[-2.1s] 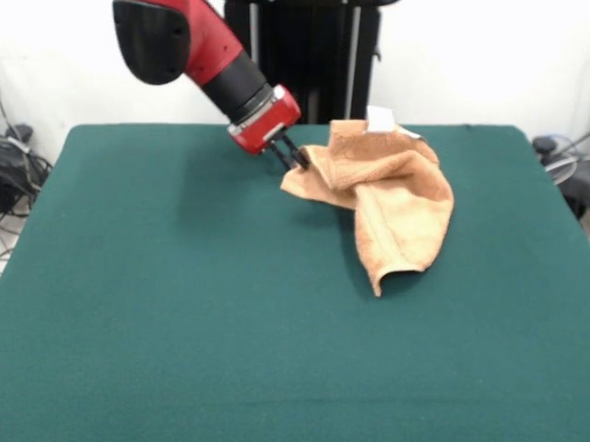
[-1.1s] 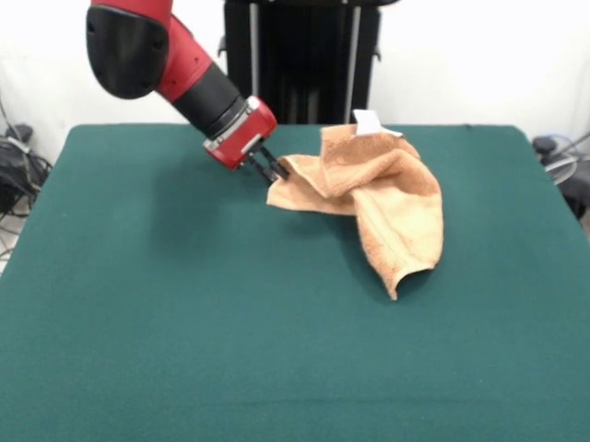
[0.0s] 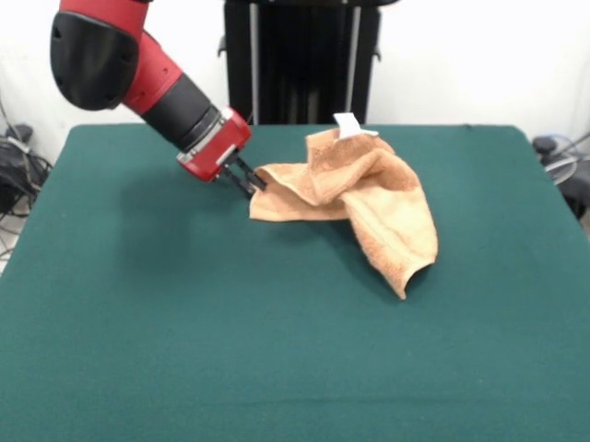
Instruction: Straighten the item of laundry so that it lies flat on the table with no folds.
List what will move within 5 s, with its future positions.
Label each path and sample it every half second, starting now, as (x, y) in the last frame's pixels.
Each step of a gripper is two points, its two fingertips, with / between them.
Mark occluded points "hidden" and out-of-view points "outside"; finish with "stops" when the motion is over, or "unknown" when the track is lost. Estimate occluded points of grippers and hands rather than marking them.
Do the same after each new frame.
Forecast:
orange towel: (364, 198) (360, 199) (356, 200) (353, 201) (345, 203) (328, 209) (305, 218) (293, 224) (282, 229) (276, 232) (271, 236)
black two-finger gripper on red arm: (264, 188)/(253, 197) (257, 191)/(247, 200) (253, 193)/(242, 203) (247, 196)/(238, 205) (235, 203)/(227, 214) (215, 219)/(208, 231) (195, 239)/(189, 253) (187, 253)/(182, 267) (179, 265)/(176, 279) (172, 272)/(171, 286) (169, 279)/(168, 294)

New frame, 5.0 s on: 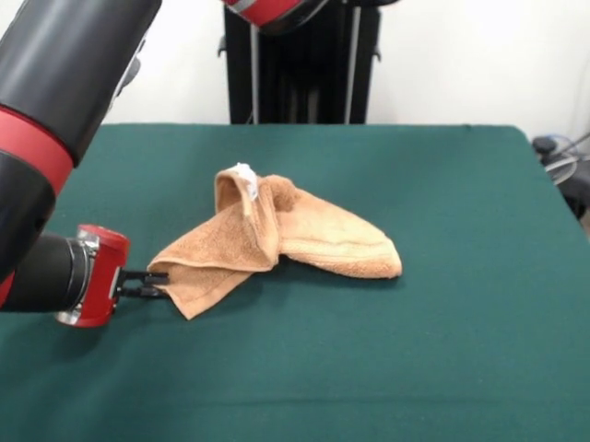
orange towel: (271, 236) (263, 244) (263, 256) (268, 253) (275, 232) (259, 211) (194, 172) (234, 150) (281, 141) (329, 148) (371, 156)
black two-finger gripper on red arm: (169, 279)/(168, 294) (171, 299)/(169, 314) (182, 320)/(175, 336) (199, 296)/(186, 309) (219, 209)/(203, 221) (230, 111)/(214, 121) (218, 38)/(199, 43) (268, 24)/(251, 26) (327, 27)/(311, 27) (363, 36)/(346, 33) (401, 52)/(385, 46)

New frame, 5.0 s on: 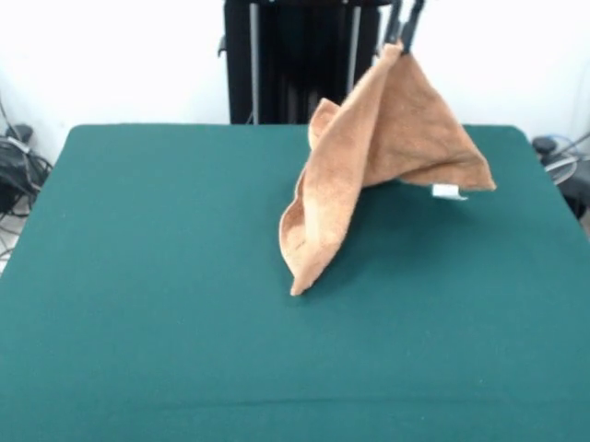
orange towel: (375, 157) (374, 172) (371, 177) (367, 183) (362, 182) (353, 174) (340, 161) (329, 147) (331, 145) (337, 145) (343, 145)
black two-finger gripper on red arm: (405, 53)/(389, 47) (416, 73)/(401, 66) (403, 82)/(389, 74) (377, 92)/(363, 84) (352, 95)/(336, 86) (318, 94)/(305, 84) (294, 81)/(281, 70) (280, 67)/(267, 56) (287, 62)/(273, 50) (300, 60)/(287, 48) (314, 58)/(301, 46)

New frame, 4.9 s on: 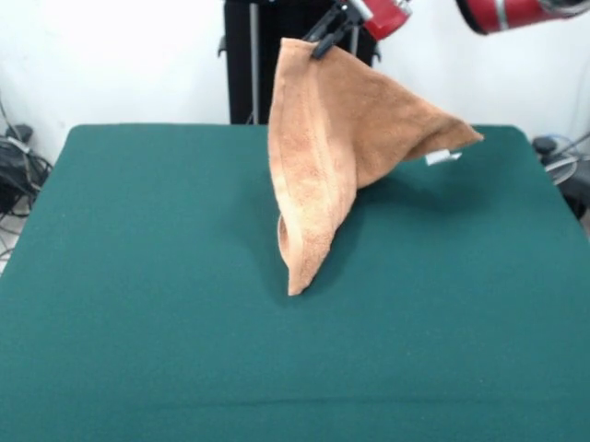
orange towel: (343, 145) (341, 145) (333, 150) (310, 156) (293, 181) (321, 204) (336, 212) (344, 214) (349, 215) (350, 216) (354, 218)
black two-finger gripper on red arm: (315, 57)/(302, 45) (308, 59)/(295, 47) (287, 72)/(274, 62) (249, 94)/(236, 83) (235, 141)/(231, 129) (295, 173)/(293, 159) (319, 182)/(317, 167) (333, 185)/(331, 169) (341, 186)/(339, 170) (345, 189)/(344, 172) (352, 192)/(350, 176)

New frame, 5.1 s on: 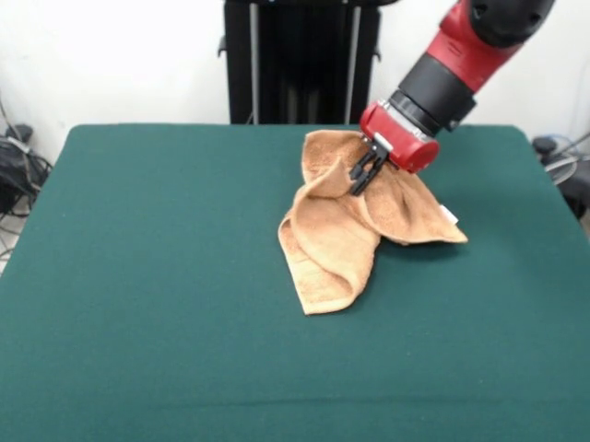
orange towel: (355, 218) (359, 220) (367, 220) (373, 215) (375, 215) (377, 215) (379, 215) (380, 215) (380, 215) (384, 216) (394, 217)
black two-finger gripper on red arm: (354, 193)/(352, 178) (362, 200)/(360, 184) (379, 213)/(377, 196) (397, 221)/(395, 203) (402, 223)/(400, 206) (405, 224)/(403, 206) (408, 225)/(406, 207) (408, 225)/(407, 207) (409, 225)/(407, 207) (414, 225)/(411, 207) (425, 225)/(423, 207)

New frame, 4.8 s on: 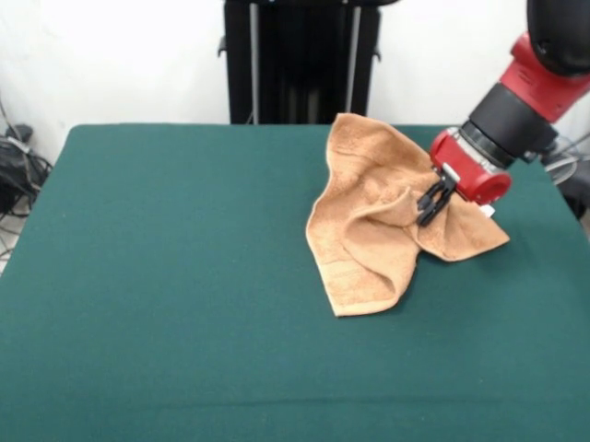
orange towel: (391, 216) (399, 217) (402, 217) (404, 217) (406, 218) (406, 218) (407, 218) (405, 214) stops
black two-finger gripper on red arm: (421, 225)/(419, 207) (431, 226)/(429, 207) (457, 232)/(454, 215) (483, 245)/(480, 228) (507, 253)/(503, 235) (517, 254)/(511, 236) (523, 248)/(518, 229) (519, 214)/(514, 196) (520, 193)/(506, 170) (531, 198)/(503, 169) (544, 198)/(514, 171)

